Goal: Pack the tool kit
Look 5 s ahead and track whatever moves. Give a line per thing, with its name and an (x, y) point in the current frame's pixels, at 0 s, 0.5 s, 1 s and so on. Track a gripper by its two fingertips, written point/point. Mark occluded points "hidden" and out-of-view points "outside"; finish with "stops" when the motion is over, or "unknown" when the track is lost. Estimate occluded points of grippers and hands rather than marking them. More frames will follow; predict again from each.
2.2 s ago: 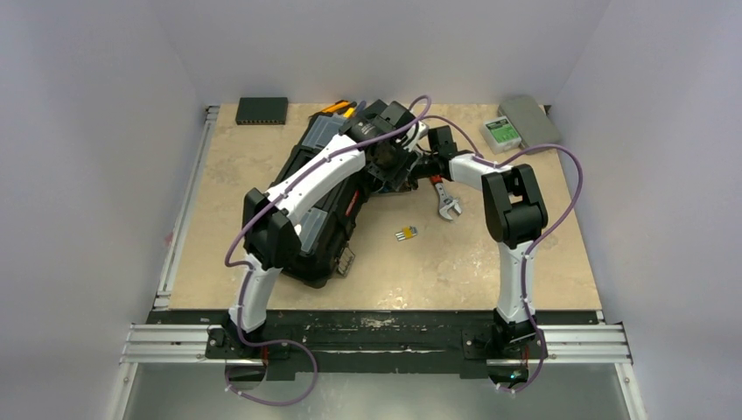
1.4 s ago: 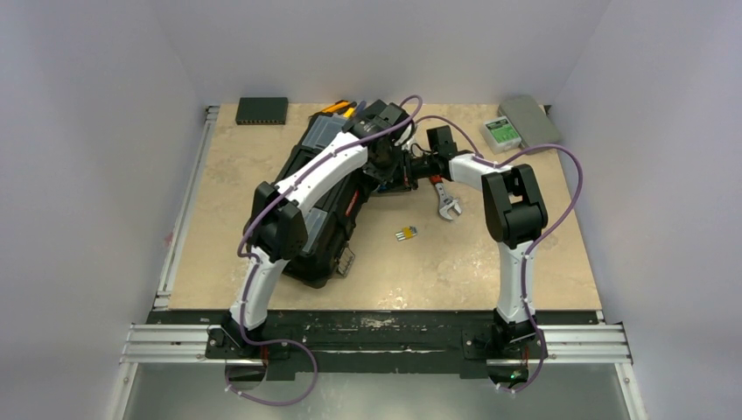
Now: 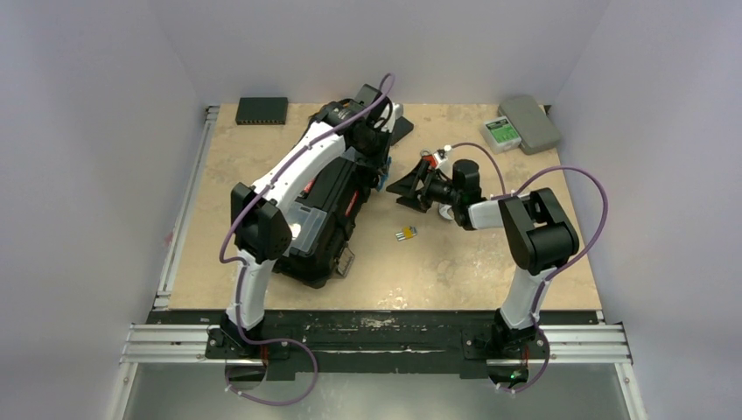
robot's left gripper: (383, 172)/(385, 173) (379, 169)/(381, 169) (355, 148)/(377, 155) (317, 136)/(346, 141) (286, 154)/(315, 153) (278, 168)/(311, 161) stops
robot's right gripper: (388, 187)/(397, 199) (389, 171)/(394, 182) (376, 164)/(383, 176) (367, 164)/(378, 179) (365, 161)/(378, 175) (359, 158)/(371, 172) (359, 156)/(370, 172) (360, 157)/(371, 172) (367, 161)/(380, 175) (370, 167)/(385, 181) (370, 166)/(382, 177)

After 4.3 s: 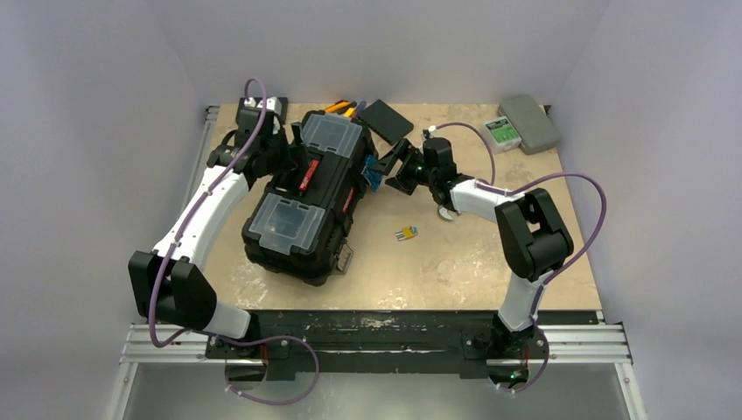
robot's left gripper: (280, 167)/(311, 160) (280, 167)/(311, 160) (279, 166)/(310, 160) (272, 126)/(307, 118) (260, 136)/(289, 122) (268, 138)/(292, 121) (271, 140)/(294, 122) (273, 149)/(296, 130) (248, 167)/(272, 145) (235, 161)/(257, 137) (262, 162)/(278, 143)
robot's right gripper: (370, 167)/(386, 181) (370, 166)/(383, 178) (370, 165)/(381, 176) (370, 165)/(381, 176) (369, 165)/(382, 178) (370, 165)/(385, 181) (379, 160)/(394, 177) (408, 178)/(410, 179) (421, 182)/(422, 182) (426, 171)/(427, 172) (395, 178)/(397, 179)

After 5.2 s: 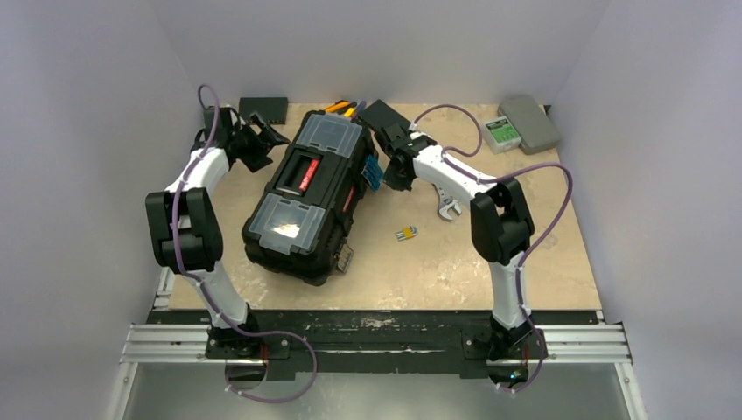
robot's left gripper: (272, 159)/(288, 141) (284, 160)/(300, 144) (285, 159)/(302, 145) (286, 159)/(303, 145) (286, 158)/(303, 144) (283, 156)/(300, 142) (282, 157)/(299, 142) (282, 156)/(298, 140) (281, 155)/(299, 136) (271, 141)/(294, 121) (257, 134)/(290, 119)
robot's right gripper: (396, 186)/(397, 187) (383, 189)/(385, 189) (383, 190)/(384, 191) (381, 192)/(382, 192) (380, 194)/(381, 194) (378, 191)/(379, 192) (375, 189)/(376, 190) (365, 184)/(366, 184) (366, 180)/(367, 181) (366, 160)/(367, 160) (374, 190)/(375, 190)

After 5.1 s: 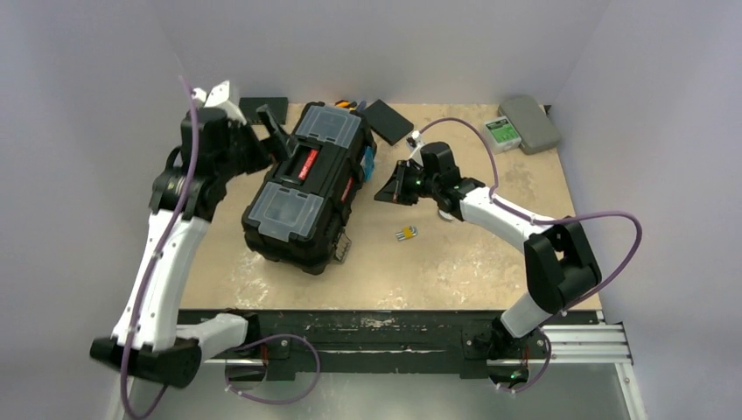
robot's left gripper: (260, 153)/(295, 141) (223, 221)/(260, 206) (245, 220)/(276, 206) (266, 218)/(295, 207) (261, 212)/(300, 214) (338, 214)/(371, 239) (354, 234)/(382, 258) (359, 247)/(376, 259) (363, 249)/(378, 260) (366, 252)/(368, 253) (358, 247)/(360, 248)
robot's right gripper: (375, 197)/(376, 197) (378, 209)/(379, 209) (374, 216)/(375, 216) (365, 227)/(366, 227) (360, 226)/(361, 226) (365, 242)/(366, 242) (366, 250)/(367, 251) (366, 251)/(367, 251) (366, 250)/(367, 251) (371, 248)/(371, 248) (385, 247)/(388, 248)

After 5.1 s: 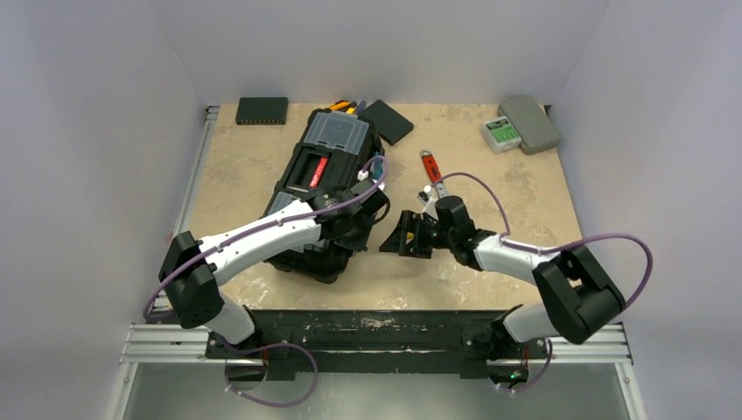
robot's left gripper: (358, 247)/(360, 248) (364, 244)/(366, 245) (360, 241)/(364, 242) (346, 230)/(363, 236) (353, 236)/(369, 243) (358, 244)/(376, 252) (354, 235)/(377, 246) (354, 238)/(372, 247) (353, 234)/(368, 240) (351, 231)/(359, 234) (354, 236)/(356, 236)
robot's right gripper: (380, 248)/(397, 252) (376, 247)/(391, 246) (363, 252)/(376, 250) (354, 240)/(367, 239) (359, 243)/(369, 243) (363, 252)/(371, 251) (356, 246)/(361, 244) stops

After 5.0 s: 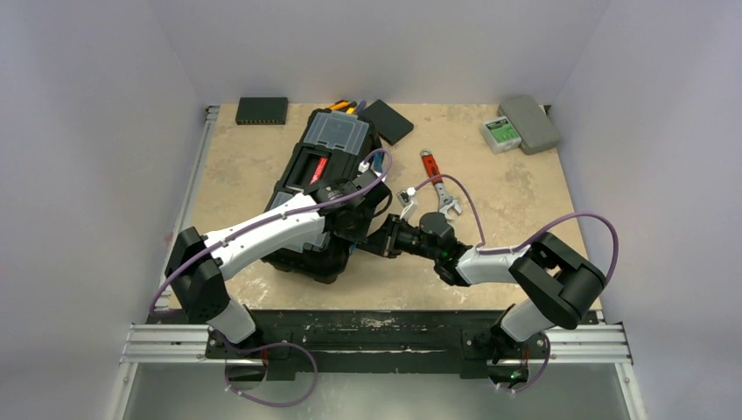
robot's left gripper: (354, 236)/(356, 236) (354, 236)/(356, 237) (349, 237)/(351, 238) (360, 243)/(361, 244) (361, 243)/(363, 243) (355, 234)/(357, 235) (350, 230)/(352, 231) (321, 209)/(345, 215) (250, 195)/(285, 191) (249, 209)/(279, 199) (258, 206)/(286, 197)
robot's right gripper: (356, 244)/(357, 244) (366, 243)/(372, 243) (365, 250)/(377, 250) (365, 247)/(378, 246) (365, 248)/(377, 246) (363, 248)/(374, 246) (348, 247)/(360, 247) (338, 238)/(350, 240) (330, 236)/(348, 241) (331, 232)/(347, 239) (327, 230)/(345, 239)

